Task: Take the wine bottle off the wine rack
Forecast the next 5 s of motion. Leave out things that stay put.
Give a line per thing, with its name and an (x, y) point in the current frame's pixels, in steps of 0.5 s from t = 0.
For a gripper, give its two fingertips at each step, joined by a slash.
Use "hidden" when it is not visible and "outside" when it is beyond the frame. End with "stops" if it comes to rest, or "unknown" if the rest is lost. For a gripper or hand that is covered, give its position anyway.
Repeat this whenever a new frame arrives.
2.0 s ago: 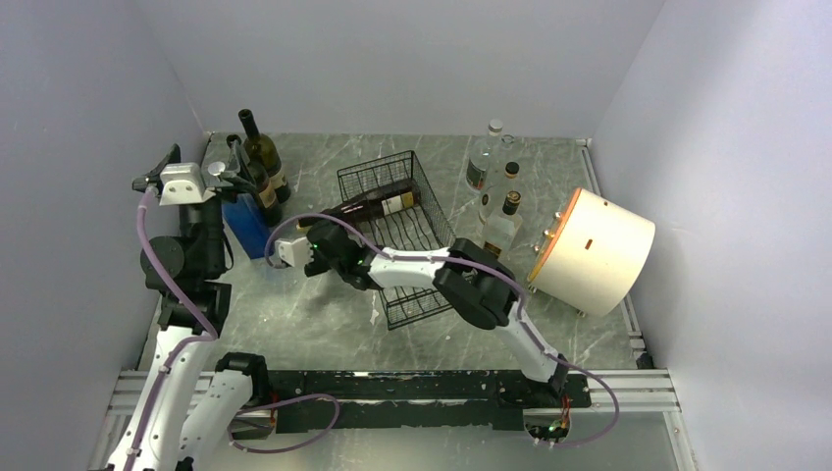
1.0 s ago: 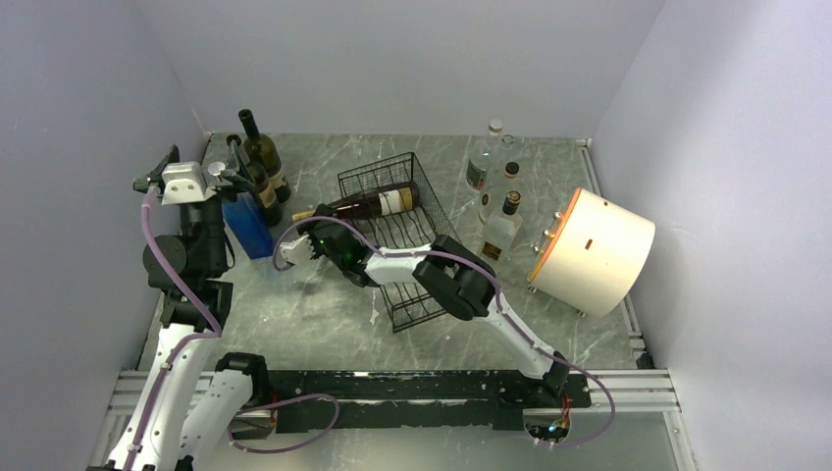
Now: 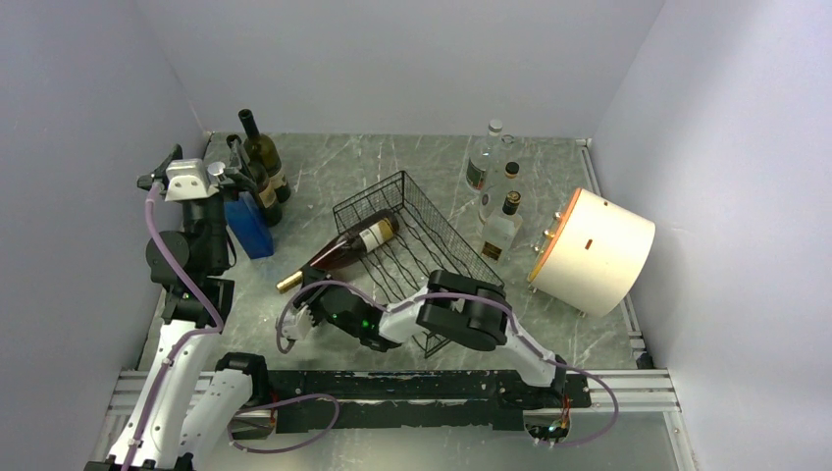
brown wine bottle with gold foil: (348, 247) (325, 269) (328, 275) (334, 275) (371, 244) (374, 239) (349, 261) (334, 270) (332, 266) stops
black wire wine rack: (416, 260) (407, 267) (405, 269) (404, 269) (425, 258) (437, 253) (435, 255) (429, 257) stops
robot's left gripper: (181, 143)/(235, 139) (182, 143)/(235, 140) (185, 143)/(238, 140) (187, 142)/(239, 140) (189, 142)/(241, 140) (190, 142)/(242, 140) (190, 142)/(242, 140) (190, 142)/(242, 140) (189, 142)/(241, 140) (201, 159)/(250, 155) (230, 245)/(268, 237)
robot's right gripper: (305, 278)/(302, 269) (287, 300)/(286, 289) (295, 309)/(293, 297) (307, 320)/(301, 312) (339, 275)/(335, 266) (347, 262)/(343, 253) (306, 298)/(302, 288) (294, 305)/(291, 294) (293, 293)/(293, 282) (297, 288)/(298, 276) (297, 285)/(298, 274)

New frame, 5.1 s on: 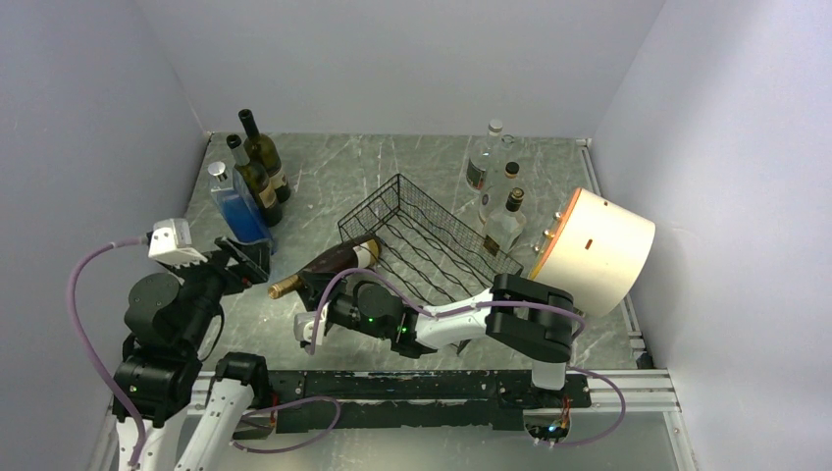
brown wine bottle with gold foil: (333, 263) (333, 263) (333, 263) (333, 261) (333, 261) (329, 261) (331, 259) (331, 268) (319, 278) (313, 277) (326, 259)
robot's left gripper: (232, 248)/(269, 239) (270, 284)/(296, 268) (283, 287)/(298, 277) (286, 279)/(295, 275) (284, 276)/(293, 272) (280, 274)/(289, 271) (244, 267)/(271, 255) (226, 263)/(254, 250) (223, 263)/(250, 250) stops
robot's right gripper: (297, 285)/(298, 274) (297, 285)/(298, 274) (297, 285)/(298, 274) (297, 286)/(300, 267) (292, 279)/(298, 249) (286, 273)/(288, 258) (295, 286)/(292, 273) (301, 306)/(292, 298) (295, 327)/(285, 320) (287, 319)/(281, 308) (291, 261)/(295, 245)

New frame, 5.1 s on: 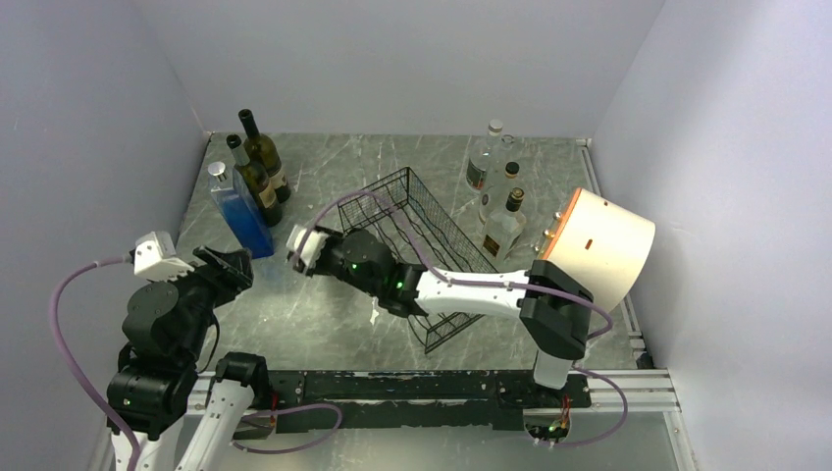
brown wine bottle with gold foil: (330, 255) (330, 243) (330, 237) (330, 237) (330, 237) (329, 236) (319, 238) (288, 247) (249, 261) (239, 263) (238, 262)
robot's left gripper: (220, 260)/(247, 248) (232, 242)/(265, 232) (242, 221)/(277, 216) (252, 205)/(292, 206) (297, 178)/(330, 192) (318, 180)/(341, 192) (306, 190)/(317, 194) (267, 200)/(281, 201) (219, 216)/(234, 213) (199, 214)/(213, 208) (190, 207)/(213, 197)
robot's right gripper: (295, 245)/(302, 230) (305, 218)/(318, 207) (295, 213)/(324, 190) (344, 238)/(378, 205) (396, 249)/(433, 220) (387, 258)/(420, 227) (390, 255)/(424, 225) (389, 257)/(423, 227) (392, 254)/(425, 224) (392, 253)/(427, 223) (417, 205)/(456, 193)

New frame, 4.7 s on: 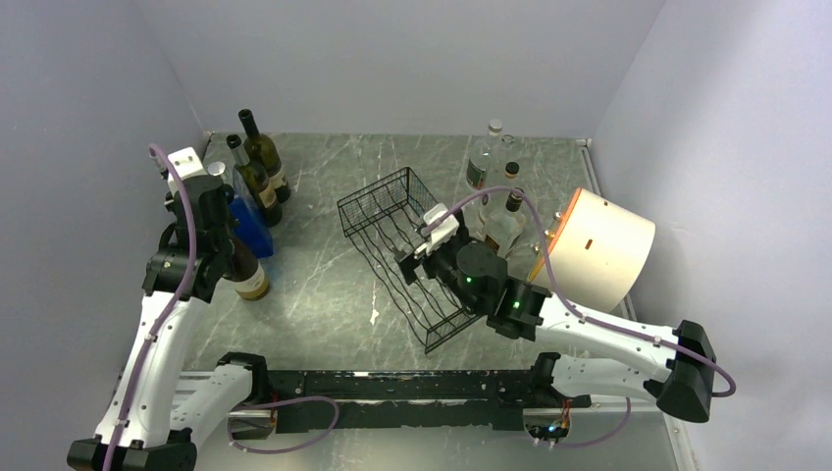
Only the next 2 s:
robot's left gripper: (200, 212)/(214, 206) (184, 206)/(212, 194) (158, 194)/(207, 173) (168, 167)/(222, 157) (141, 144)/(204, 142)
robot's right gripper: (395, 247)/(430, 220) (464, 170)/(500, 172) (508, 158)/(549, 160) (506, 170)/(547, 175) (539, 158)/(586, 160)

